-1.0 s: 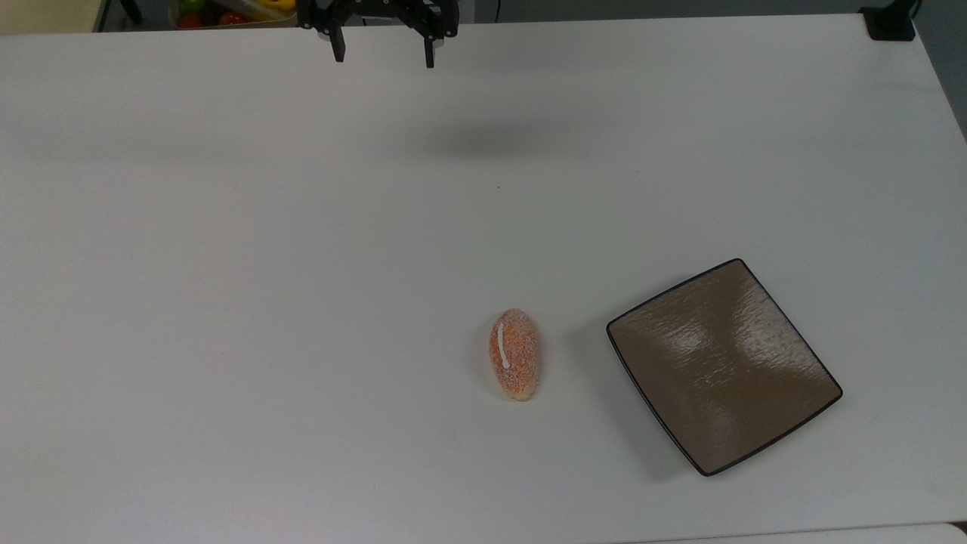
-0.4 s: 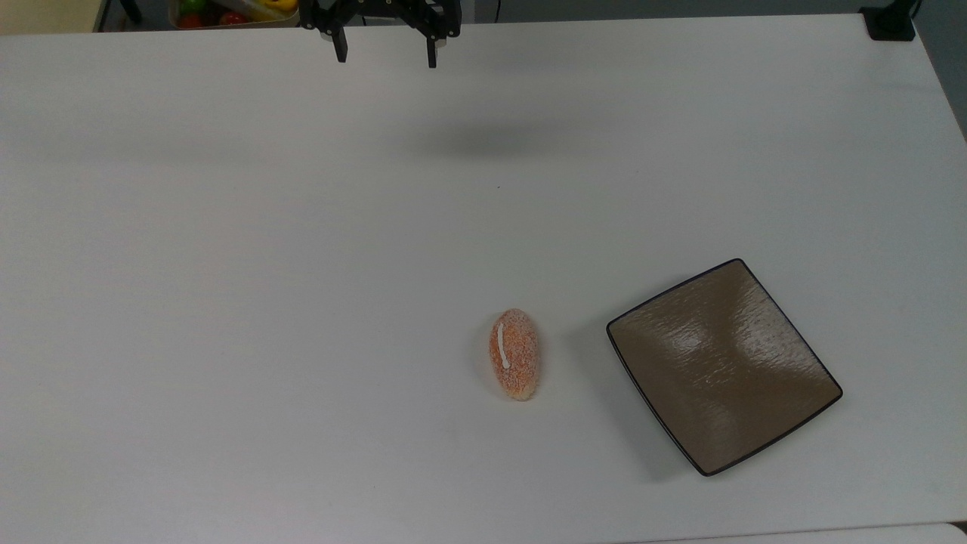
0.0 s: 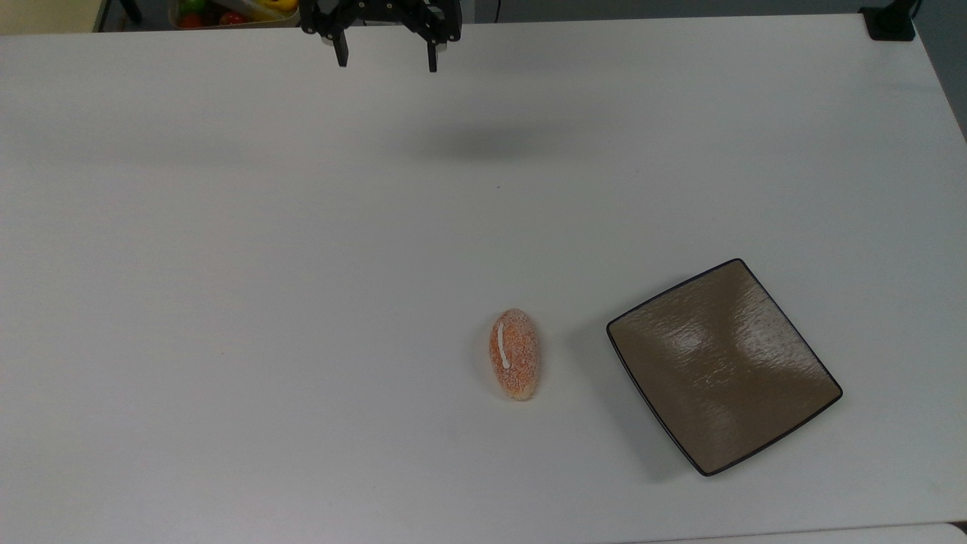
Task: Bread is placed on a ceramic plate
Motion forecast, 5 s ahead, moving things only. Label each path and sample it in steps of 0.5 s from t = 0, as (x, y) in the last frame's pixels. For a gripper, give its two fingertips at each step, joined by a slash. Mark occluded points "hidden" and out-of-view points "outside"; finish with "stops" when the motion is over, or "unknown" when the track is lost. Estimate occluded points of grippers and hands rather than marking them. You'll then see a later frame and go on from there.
orange bread roll: (515, 354) (515, 354) (515, 354) (515, 354) (520, 362) (519, 363) (517, 361) (526, 353) (629, 321) (713, 320) (734, 341)
gripper: (347, 60)/(429, 65) (373, 164)/(454, 166) (439, 257)/(514, 262) (451, 301)/(522, 311) (465, 327)/(533, 341) (486, 333)/(544, 344) (502, 343)/(518, 347) (501, 342)/(514, 345) (605, 305)/(618, 307) (696, 304)/(710, 304) (665, 316)/(735, 315)

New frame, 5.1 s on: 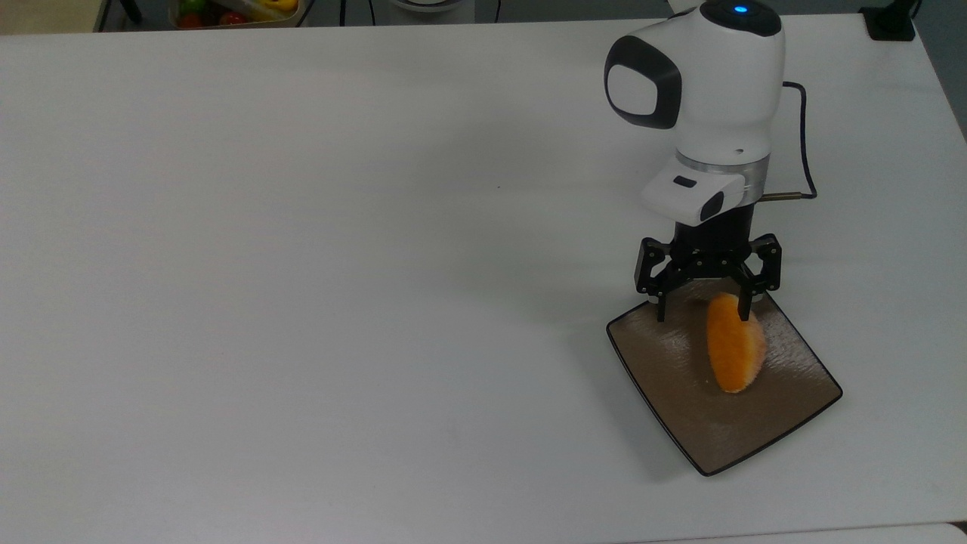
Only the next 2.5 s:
gripper: (665, 315)/(737, 315) (646, 305)/(724, 308) (566, 227)/(639, 232) (484, 120)/(561, 124) (418, 71)/(498, 80) (388, 59)/(468, 71)

